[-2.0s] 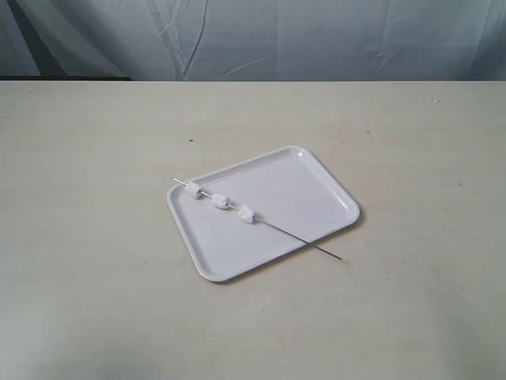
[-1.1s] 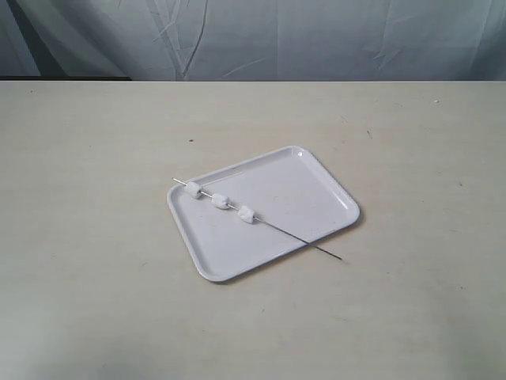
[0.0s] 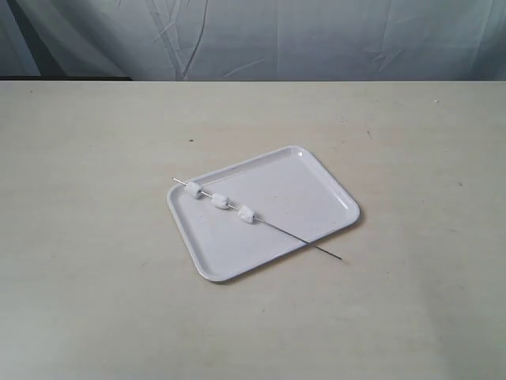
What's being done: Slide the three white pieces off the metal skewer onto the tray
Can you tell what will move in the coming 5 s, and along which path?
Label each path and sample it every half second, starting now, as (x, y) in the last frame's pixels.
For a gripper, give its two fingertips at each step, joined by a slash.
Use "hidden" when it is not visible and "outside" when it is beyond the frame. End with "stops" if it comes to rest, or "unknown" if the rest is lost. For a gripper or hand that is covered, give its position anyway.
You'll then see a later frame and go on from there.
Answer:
metal skewer: (258, 218) (258, 218) (258, 218) (258, 218) (258, 218) (258, 218) (258, 218) (251, 223) (237, 186) (245, 191) (246, 193)
white marshmallow piece: (193, 189) (193, 189) (193, 189) (193, 189) (193, 189) (193, 189) (193, 189) (186, 196) (167, 147) (172, 145) (174, 144)
white marshmallow piece: (220, 201) (220, 201) (220, 201) (220, 201) (220, 201) (220, 201) (220, 201) (213, 207) (198, 163) (200, 161) (202, 161)
white marshmallow piece: (247, 215) (247, 215) (247, 215) (247, 215) (247, 215) (247, 215) (247, 215) (242, 219) (227, 180) (232, 181) (233, 183)
robot's left gripper: outside outside (93, 94)/(96, 96) (130, 185)/(135, 187) (139, 183)/(144, 185) (142, 184)/(146, 185) (143, 184)/(147, 186) (144, 184)/(148, 186) (142, 182)/(162, 171) (172, 155)/(180, 131) (186, 154)/(194, 130)
robot's right gripper: outside outside (381, 138)/(385, 134) (346, 240)/(359, 220) (317, 262)/(325, 244) (320, 262)/(328, 243) (320, 270)/(328, 252) (322, 261)/(322, 260) (310, 236)/(311, 235) (317, 246)/(318, 245) (315, 246)/(315, 245)

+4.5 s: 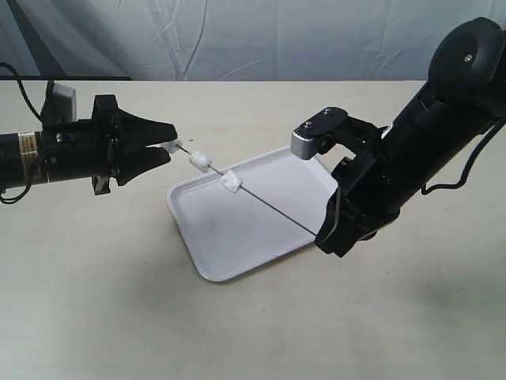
metal skewer: (245, 191) (246, 193) (247, 195) (253, 202) (277, 225) (302, 232) (306, 220) (295, 205) (284, 190) (262, 186) (253, 186)
white marshmallow piece: (172, 145) (174, 144) (177, 144) (178, 141) (176, 131) hidden hidden hidden (242, 224) stops
white marshmallow piece: (200, 161) (202, 161) (204, 161) (210, 167) (235, 191) (259, 202) (264, 189) (258, 170) (253, 151) (231, 147) (222, 150)
white marshmallow piece: (232, 181) (233, 183) (234, 185) (241, 192) (266, 217) (288, 223) (292, 210) (282, 194) (273, 177) (251, 174) (243, 175)
robot's left gripper: (172, 155)/(180, 131) (186, 154)/(194, 130) (187, 146)/(191, 137) (191, 143)/(193, 135) (182, 118)/(184, 110) (186, 167)/(192, 163) (217, 212)/(228, 209) (225, 179)/(239, 169) (229, 152)/(237, 135) (228, 145)/(236, 127) (230, 153)/(236, 140)
robot's right gripper: (317, 246)/(318, 245) (315, 246)/(315, 245) (318, 253)/(318, 252) (323, 273)/(324, 272) (358, 314)/(358, 313) (386, 305)/(387, 303) (390, 294)/(390, 293) (385, 274)/(386, 273) (337, 270)/(338, 269) (316, 272)/(317, 272) (308, 274)/(309, 273)

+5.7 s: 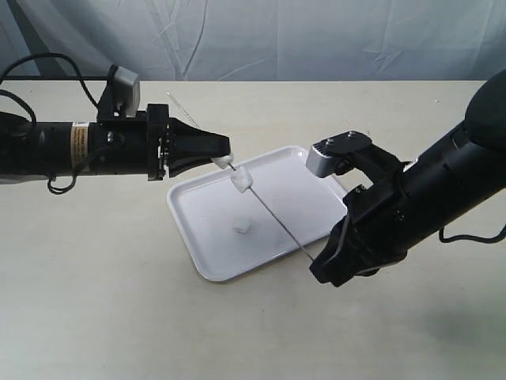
metal skewer: (251, 188) (265, 221) (283, 247) (290, 219) (294, 172) (279, 148) (260, 147) (251, 152) (251, 153) (257, 187) (268, 230)
white marshmallow piece: (222, 158) (201, 160) (180, 174) (187, 196) (205, 221) (203, 217) stops
white marshmallow piece: (242, 180) (255, 210) (270, 234) (279, 206) (287, 159) (274, 136) (255, 135) (247, 140) (247, 142) (236, 136) (206, 140)
robot's left gripper: (232, 149)/(234, 145) (203, 136)/(204, 133) (168, 147)/(170, 145) (216, 207)/(220, 206) (219, 194)/(233, 187) (219, 151)/(226, 137) (241, 150)/(248, 135) (257, 144)/(265, 130) (258, 140)/(263, 131) (257, 139)/(260, 134) (196, 100)/(198, 95)
robot's right gripper: (315, 278)/(316, 277) (333, 320)/(334, 319) (356, 354)/(357, 353) (353, 305)/(354, 305) (336, 267)/(337, 266) (299, 243)/(300, 243) (275, 244)/(276, 244) (269, 250)/(270, 249) (271, 251)/(272, 251) (283, 280)/(284, 280) (304, 357)/(304, 356)

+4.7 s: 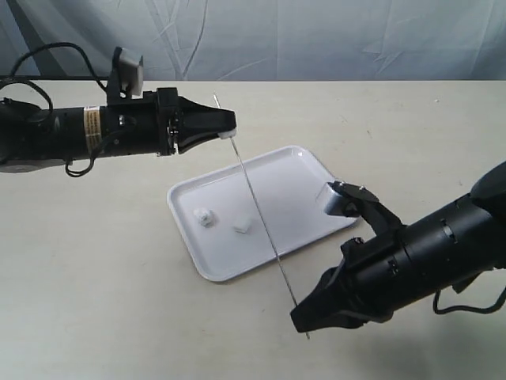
metal skewer: (262, 216) (274, 242) (286, 232) (298, 222) (285, 231) (271, 238) (270, 238) (273, 237) (283, 233) (296, 228) (307, 223)
white marshmallow piece: (226, 130) (188, 149) (200, 183) (213, 217) (215, 224) stops
robot's left gripper: (236, 123)/(239, 119) (196, 141)/(199, 138) (219, 199)/(236, 196) (228, 168)/(243, 165) (182, 108)/(192, 109) outside outside outside/(6, 202) outside outside outside
robot's right gripper: (291, 323)/(292, 323) (304, 340)/(305, 339) (317, 272)/(318, 272) (332, 287)/(335, 286) (308, 254)/(331, 248) (329, 34)/(360, 33) outside outside outside outside outside

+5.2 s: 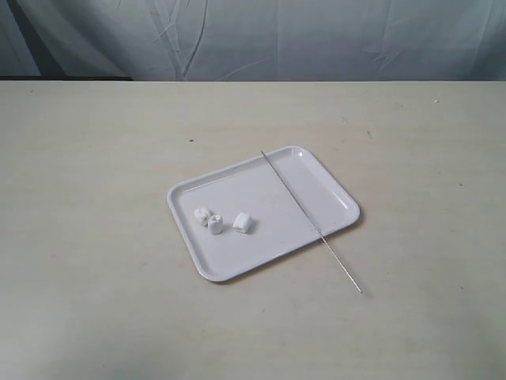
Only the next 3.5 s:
metal skewer: (311, 222) (319, 218) (323, 217) (325, 216) stops

